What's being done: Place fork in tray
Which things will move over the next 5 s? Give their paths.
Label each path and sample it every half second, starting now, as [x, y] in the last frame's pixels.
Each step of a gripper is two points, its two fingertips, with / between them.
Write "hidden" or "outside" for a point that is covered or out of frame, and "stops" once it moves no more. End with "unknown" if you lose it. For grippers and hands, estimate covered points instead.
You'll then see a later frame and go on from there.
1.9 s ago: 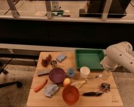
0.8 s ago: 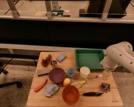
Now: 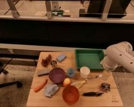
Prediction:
robot's right gripper: [105, 79]/[101, 64] [105, 79]/[101, 64] [105, 79]/[101, 64] [104, 80]/[101, 65] [103, 83]/[99, 68] [101, 85]/[98, 70] [100, 85]/[98, 71] [98, 86]/[96, 72] [96, 86]/[95, 72] [94, 86]/[93, 72] [93, 86]/[93, 72]

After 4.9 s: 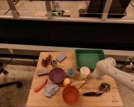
metal fork: [93, 78] [93, 78] [93, 78] [93, 78] [93, 78] [93, 78] [93, 79] stops
robot's right gripper: [93, 86]/[93, 72] [93, 86]/[93, 73] [93, 86]/[93, 73] [92, 85]/[92, 73] [92, 85]/[92, 73] [91, 85]/[91, 73] [91, 82]/[91, 76] [91, 79]/[91, 78] stops

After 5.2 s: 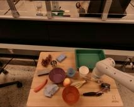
metal fork: [92, 80] [94, 78] [97, 76] [98, 72] [96, 68] [92, 65] [87, 60] [86, 57] [86, 56] [88, 57] [88, 60]
robot's right gripper: [92, 78]/[92, 77] [93, 76]/[93, 75] [95, 74]/[95, 73] [97, 70]/[97, 69] [95, 66]/[95, 66] [89, 63]/[89, 63] [86, 59]/[86, 58] [84, 56]/[84, 56] [85, 55]/[85, 55] [87, 57]/[87, 55] [86, 62]/[87, 54]

